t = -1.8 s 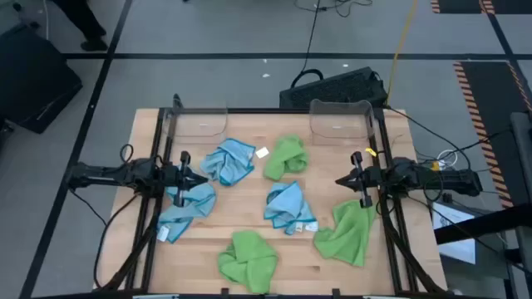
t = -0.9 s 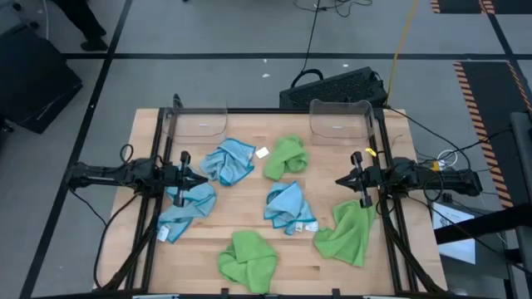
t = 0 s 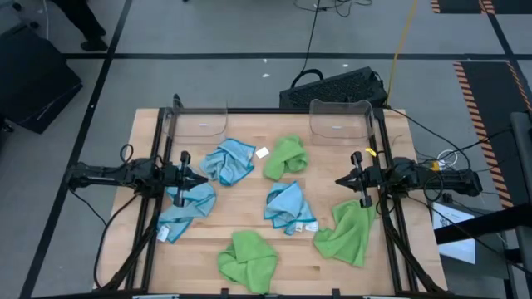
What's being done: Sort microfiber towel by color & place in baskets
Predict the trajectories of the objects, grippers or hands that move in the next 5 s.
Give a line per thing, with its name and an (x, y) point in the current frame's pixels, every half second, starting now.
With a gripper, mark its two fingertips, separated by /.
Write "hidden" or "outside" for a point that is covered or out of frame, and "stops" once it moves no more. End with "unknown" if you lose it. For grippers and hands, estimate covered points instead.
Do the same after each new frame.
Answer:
robot's left gripper: (209, 181)/(209, 182) (209, 181)/(209, 182) (209, 181)/(209, 182) (209, 181)/(209, 182) (209, 181)/(209, 182) (209, 181)/(209, 182) (209, 180)/(209, 181) (209, 180)/(209, 182) (203, 172)/(203, 173) (215, 169)/(214, 170) (245, 187)/(244, 191)
robot's right gripper: (334, 184)/(334, 184) (334, 184)/(334, 184) (334, 184)/(334, 184) (335, 182)/(335, 182) (337, 177)/(337, 177) (339, 170)/(339, 170) (336, 165)/(336, 165) (330, 162)/(330, 162) (323, 165)/(323, 165) (318, 168)/(318, 168) (311, 182)/(311, 182)

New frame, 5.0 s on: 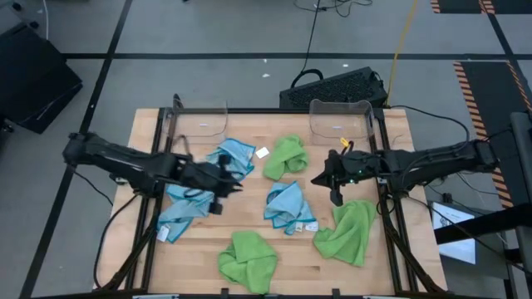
green microfiber towel: (286, 157) (286, 157) (286, 157) (284, 160) (281, 167) (277, 174) (270, 185) (263, 197) (260, 195) (257, 189) (255, 184)
robot's left gripper: (245, 187)/(244, 191) (267, 184)/(265, 192) (273, 175)/(271, 182) (276, 172)/(276, 173) (278, 166)/(278, 166) (266, 169)/(266, 169) (265, 176)/(265, 176) (260, 181)/(260, 181) (256, 172)/(256, 172) (257, 155)/(257, 155) (258, 158)/(258, 158)
robot's right gripper: (311, 182)/(311, 182) (313, 188)/(313, 188) (312, 193)/(312, 193) (310, 193)/(310, 193) (311, 192)/(311, 192) (304, 192)/(304, 188) (281, 201)/(285, 188) (280, 201)/(286, 189) (276, 212)/(279, 200) (272, 192)/(279, 182) (265, 194)/(271, 184)

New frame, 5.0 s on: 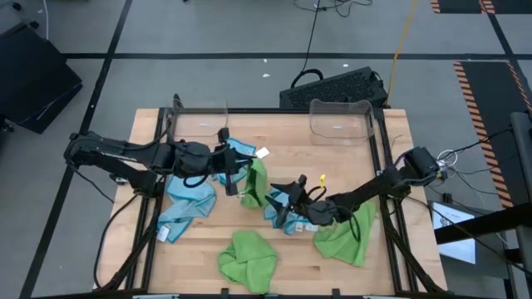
green microfiber towel: (255, 184) (254, 184) (255, 181) (256, 182) (256, 183) (255, 185) (252, 190) (252, 192) stops
robot's left gripper: (258, 158)/(258, 158) (257, 157)/(257, 157) (257, 151)/(257, 151) (258, 150)/(258, 150) (252, 155)/(252, 155) (244, 152)/(244, 152) (240, 172)/(240, 172) (246, 185)/(246, 186) (254, 176)/(254, 176) (259, 176)/(259, 176) (259, 176)/(259, 177)
robot's right gripper: (265, 194)/(271, 184) (262, 195)/(268, 185) (268, 198)/(274, 188) (260, 193)/(266, 183) (261, 188)/(267, 181) (278, 188)/(282, 180) (277, 206)/(280, 197) (265, 204)/(270, 188) (258, 192)/(264, 181) (258, 184)/(265, 174) (265, 176)/(267, 174)

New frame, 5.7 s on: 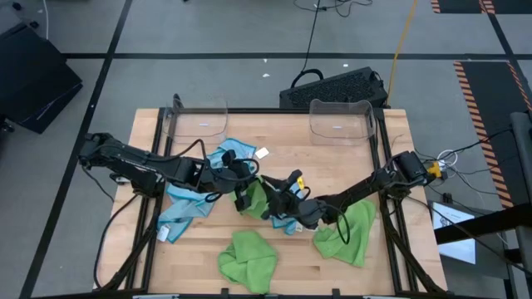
green microfiber towel: (253, 196) (253, 193) (253, 190) (254, 187) (254, 186) (254, 186) (254, 186) (254, 185) (253, 180) (256, 167) (260, 161)
robot's left gripper: (259, 178)/(259, 178) (257, 182)/(257, 185) (246, 175)/(252, 186) (228, 168)/(234, 175) (225, 176)/(232, 184) (222, 184)/(227, 192) (221, 185)/(223, 189) (221, 176)/(221, 176) (218, 160)/(218, 160) (215, 109)/(215, 109) (228, 150)/(228, 150)
robot's right gripper: (260, 178)/(262, 175) (263, 178)/(263, 178) (265, 175)/(265, 175) (272, 160)/(272, 160) (272, 158)/(272, 158) (274, 157)/(274, 157) (274, 157)/(274, 157) (274, 157)/(274, 157) (273, 147)/(273, 147) (284, 106)/(284, 106) (292, 139)/(292, 139)

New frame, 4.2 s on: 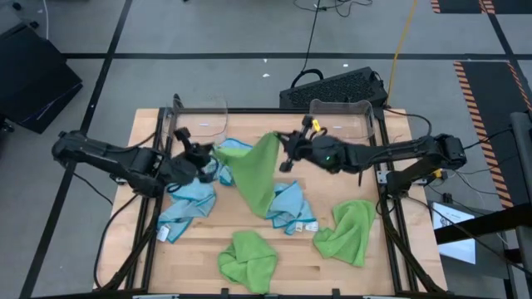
green microfiber towel: (254, 171) (258, 165) (263, 158) (268, 146) (262, 117) (259, 156) (262, 181) (266, 193) (266, 205) (264, 213) (264, 210)
robot's left gripper: (215, 141)/(215, 141) (221, 115)/(221, 115) (231, 158)/(231, 158) (238, 102)/(238, 102) (232, 106)/(232, 106) (230, 175)/(230, 175) (224, 210)/(224, 210) (224, 230)/(224, 230) (223, 245)/(223, 245) (217, 260)/(217, 260) (223, 241)/(223, 242)
robot's right gripper: (275, 130)/(275, 130) (290, 109)/(290, 109) (295, 143)/(295, 143) (297, 98)/(297, 98) (296, 112)/(296, 112) (299, 167)/(299, 167) (304, 200)/(304, 200) (307, 221)/(307, 221) (305, 239)/(305, 239) (304, 250)/(304, 250) (300, 231)/(300, 231)

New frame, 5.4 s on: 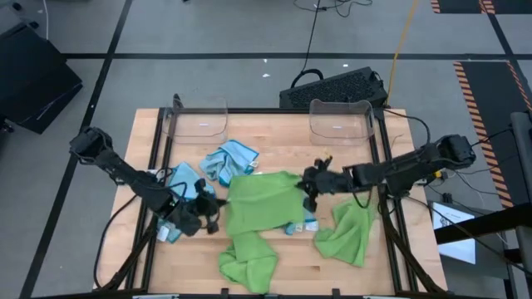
robot's left gripper: (229, 201)/(229, 201) (228, 182)/(228, 182) (227, 177)/(230, 182) (227, 184)/(231, 192) (227, 211)/(228, 219) (229, 226)/(229, 239) (233, 216)/(233, 229) (227, 189)/(227, 202) (224, 200)/(221, 214) (216, 197)/(213, 211) (208, 199)/(209, 212)
robot's right gripper: (295, 185)/(295, 184) (295, 172)/(296, 171) (295, 170)/(297, 165) (294, 187)/(296, 180) (297, 202)/(299, 195) (296, 211)/(299, 203) (292, 182)/(296, 174) (289, 132)/(295, 125) (285, 150)/(290, 145) (282, 163)/(286, 162) (281, 152)/(286, 151)

